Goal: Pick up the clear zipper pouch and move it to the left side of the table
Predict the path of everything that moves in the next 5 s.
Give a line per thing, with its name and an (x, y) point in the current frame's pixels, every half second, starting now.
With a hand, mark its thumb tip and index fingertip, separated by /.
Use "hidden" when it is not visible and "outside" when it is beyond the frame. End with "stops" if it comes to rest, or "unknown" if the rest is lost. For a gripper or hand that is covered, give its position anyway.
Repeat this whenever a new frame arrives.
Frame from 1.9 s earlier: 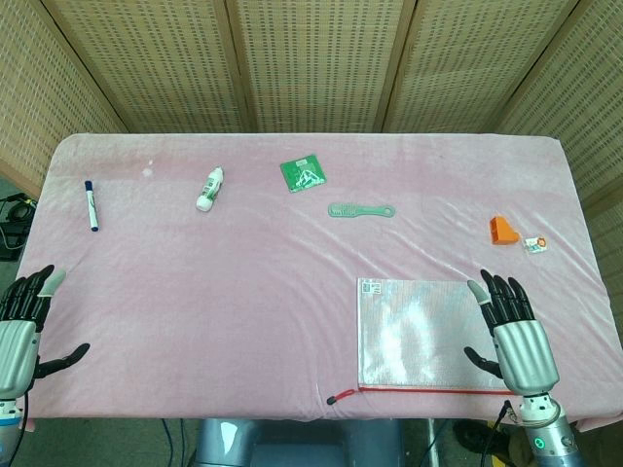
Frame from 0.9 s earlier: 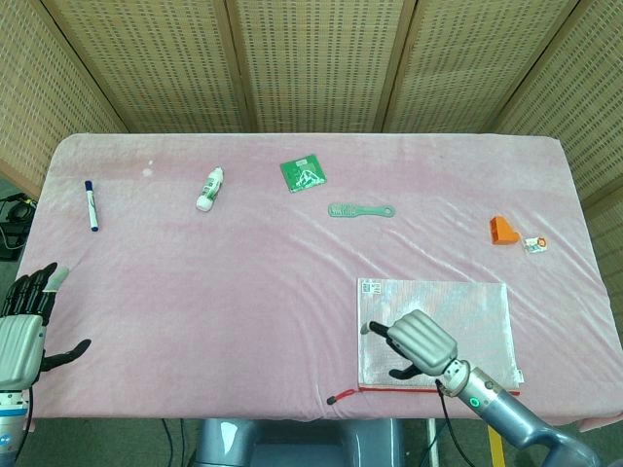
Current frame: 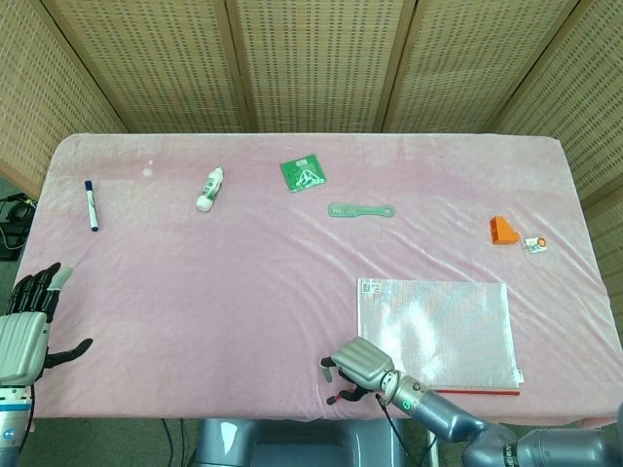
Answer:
clear mesh pouch with red zipper: (435, 337) (435, 337) (435, 337) (435, 337) (435, 337) (429, 336) (404, 334) (372, 333) (352, 333) stops
left robot hand: (92, 340)/(71, 268) (94, 341)/(75, 269) (95, 341)/(77, 270) (95, 341)/(78, 270) (95, 341)/(78, 270) (94, 341)/(75, 270) (91, 340)/(69, 267) (97, 336)/(78, 263) (123, 324)/(108, 255) (231, 331)/(243, 281) (280, 332)/(293, 289)
right robot hand: (340, 393)/(329, 381) (343, 397)/(336, 388) (343, 399)/(338, 391) (341, 398)/(339, 393) (340, 397)/(340, 393) (332, 385)/(332, 381) (317, 352)/(318, 347) (305, 339)/(306, 335) (302, 332)/(303, 327) (308, 327)/(310, 322) (311, 323)/(312, 318)

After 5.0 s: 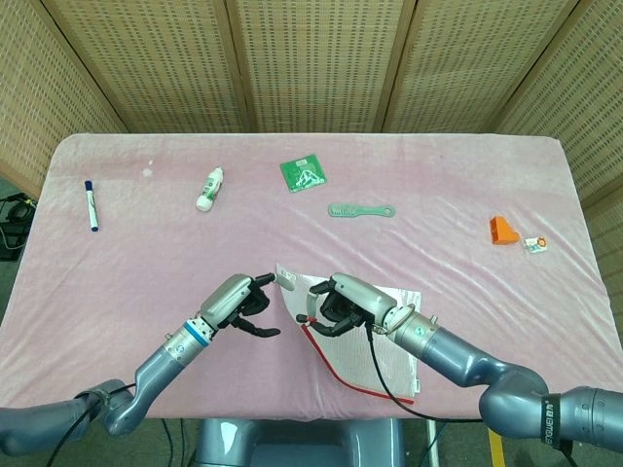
clear mesh pouch with red zipper: (353, 333) (354, 332) (358, 325) (358, 315) (339, 288) (326, 270) (314, 258) (307, 257) (301, 261) (292, 253) (289, 252)
left robot hand: (280, 332)/(293, 289) (298, 341)/(304, 311) (299, 323)/(300, 318) (303, 313)/(302, 309) (297, 304)/(297, 298) (293, 299)/(294, 292) (290, 296)/(290, 291) (289, 300)/(289, 295) (279, 293)/(280, 287) (270, 274)/(270, 268) (254, 258)/(253, 252)
right robot hand: (311, 323)/(312, 318) (312, 320)/(314, 315) (317, 319)/(318, 314) (319, 321)/(321, 316) (317, 323)/(319, 318) (316, 323)/(317, 318) (324, 310)/(327, 306) (334, 292)/(337, 287) (345, 286)/(347, 281) (358, 289)/(360, 284) (372, 299)/(373, 294)

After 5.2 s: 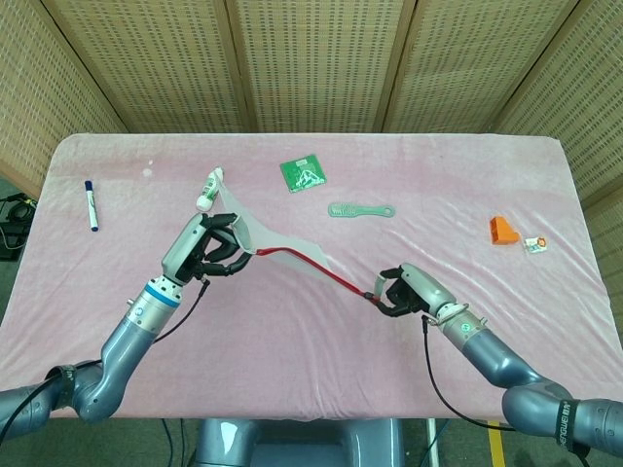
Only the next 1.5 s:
clear mesh pouch with red zipper: (288, 252) (285, 248) (284, 243) (266, 265)
left robot hand: (249, 253)/(247, 247) (240, 240)/(237, 236) (231, 228)/(227, 224) (232, 244)/(227, 195)
right robot hand: (377, 303)/(378, 297) (387, 305)/(389, 300) (397, 307)/(399, 302) (403, 315)/(401, 277)

